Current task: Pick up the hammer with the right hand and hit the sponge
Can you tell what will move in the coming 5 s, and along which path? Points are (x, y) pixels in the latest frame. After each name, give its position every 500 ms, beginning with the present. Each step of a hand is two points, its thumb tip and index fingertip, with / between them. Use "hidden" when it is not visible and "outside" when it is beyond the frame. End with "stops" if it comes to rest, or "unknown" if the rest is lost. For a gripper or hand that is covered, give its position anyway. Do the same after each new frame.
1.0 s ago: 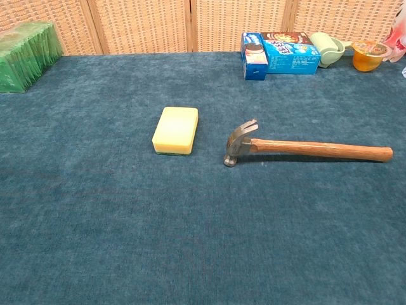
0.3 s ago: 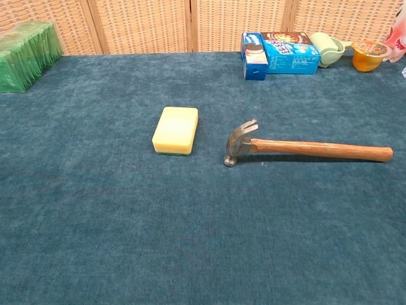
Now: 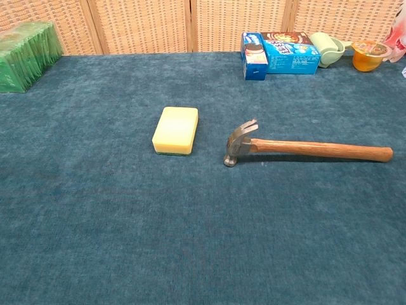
claw hammer with wooden handle: (302, 148) (302, 148) (302, 148) (302, 148) (302, 148) (303, 144) (303, 129) (286, 113) (260, 110) (251, 118) (249, 85)
five-fingered robot hand: outside (382, 149)/(353, 121) (341, 152)/(322, 132) (324, 157)/(310, 140) (309, 161)/(302, 142) (294, 157)/(297, 141) (288, 144)/(296, 125) (267, 129)/(279, 109) (240, 126)/(251, 107) (236, 132)/(245, 115) (231, 99)/(250, 83)

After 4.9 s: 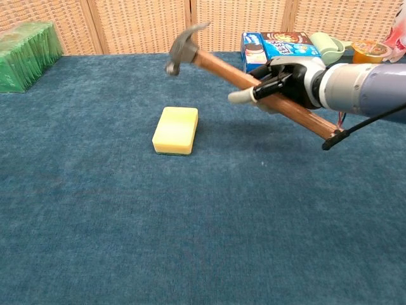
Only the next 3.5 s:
claw hammer with wooden handle: (248, 83) (254, 90) (264, 121) (285, 97) (329, 112) (330, 133) stops
five-fingered robot hand: (230, 97)/(250, 82) (235, 105)/(252, 88) (252, 137)/(257, 118) (260, 113)/(272, 93) (312, 128)/(322, 109) (318, 143)/(308, 123) (356, 104)/(357, 88) outside

